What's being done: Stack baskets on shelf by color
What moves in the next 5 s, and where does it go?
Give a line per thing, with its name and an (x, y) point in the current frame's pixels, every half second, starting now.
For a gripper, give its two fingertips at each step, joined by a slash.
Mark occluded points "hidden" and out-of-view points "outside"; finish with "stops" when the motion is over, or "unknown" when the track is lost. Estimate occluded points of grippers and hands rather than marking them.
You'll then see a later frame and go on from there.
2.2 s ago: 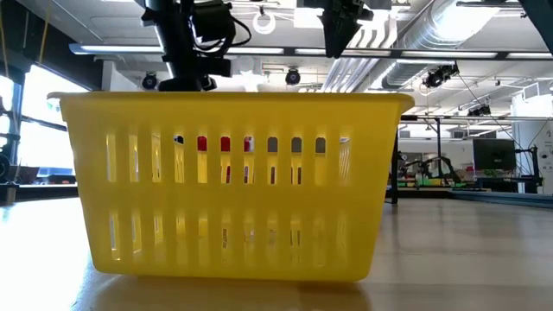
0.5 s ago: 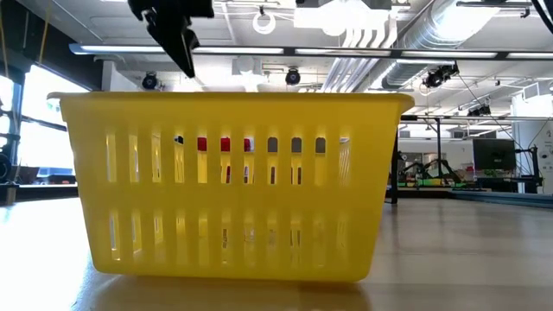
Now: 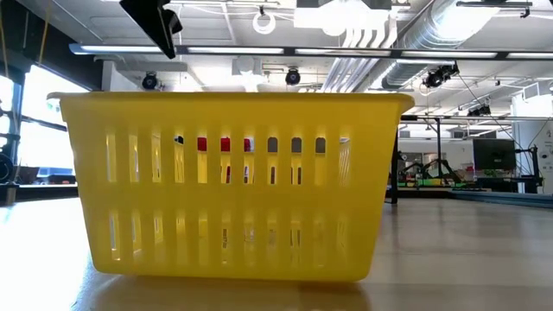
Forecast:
yellow slotted plastic basket: (232, 184) (232, 184) (232, 184) (232, 184) (260, 170) (308, 148) (344, 103) (365, 78) (369, 71) (363, 76) (353, 107)
robot's left gripper: (173, 58)/(167, 52) (171, 58)/(166, 52) (171, 59)/(167, 52) (170, 59)/(167, 52) (171, 61)/(169, 55) (171, 61)/(169, 55) (172, 61)/(169, 55) (191, 53)/(189, 47) (219, 38)/(219, 34) (223, 44)/(225, 42) (218, 51)/(221, 50)
robot's right gripper: outside outside outside/(301, 6) outside/(275, 30) (343, 113)/(305, 160) (352, 170)/(349, 173) (344, 62)/(344, 62) (378, 60)/(378, 60) (379, 59)/(379, 59) (365, 72)/(365, 72) (358, 106)/(358, 106)

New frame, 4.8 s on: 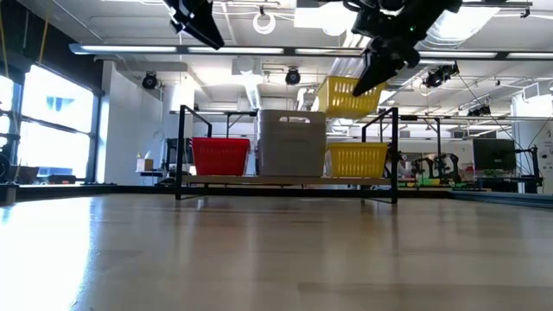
yellow slotted plastic basket: (349, 98) (358, 122) (358, 143) (358, 143) (358, 151) (358, 156) stops
robot's right gripper: (354, 95)/(354, 95) (361, 119)/(361, 119) (359, 143)/(359, 143) (358, 142)/(358, 142) (359, 139)/(357, 137) (359, 120)/(359, 120) (366, 143)/(367, 144) (361, 141)/(363, 142) (358, 117)/(359, 119) (344, 130)/(342, 131) (351, 156)/(347, 155)

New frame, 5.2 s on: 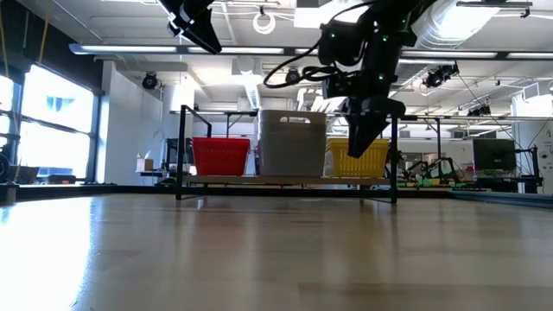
robot's left gripper: (216, 53)/(220, 52) (216, 53)/(220, 52) (216, 53)/(220, 52) (216, 54)/(220, 52) (218, 75)/(224, 74) (215, 78)/(221, 76) stops
robot's right gripper: (354, 157)/(351, 156) (352, 157)/(349, 156) (349, 147)/(347, 146) (334, 105)/(333, 105) (309, 75)/(312, 75) (284, 74)/(288, 74) (289, 123)/(292, 122) (299, 130)/(302, 129) (306, 133)/(310, 132) (309, 136)/(312, 134) (306, 125)/(310, 124)

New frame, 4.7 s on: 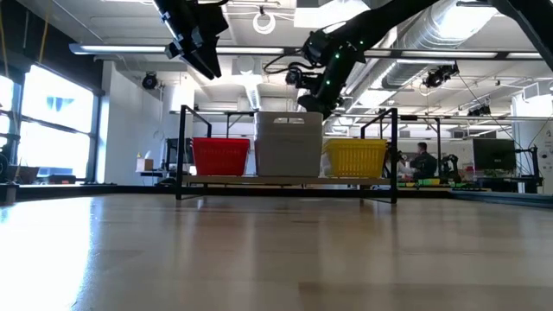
robot's left gripper: (213, 79)/(219, 77) (213, 79)/(219, 77) (222, 62)/(227, 59) (196, 49)/(196, 39) (157, 48)/(151, 35) (152, 75)/(145, 62) (155, 83)/(150, 73) stops
robot's right gripper: (306, 132)/(310, 131) (309, 119)/(312, 118) (312, 77)/(316, 78) (303, 35)/(308, 39) outside outside outside (419, 45)/(421, 52) (422, 77)/(421, 84) (426, 99)/(425, 106) (425, 100)/(425, 107)

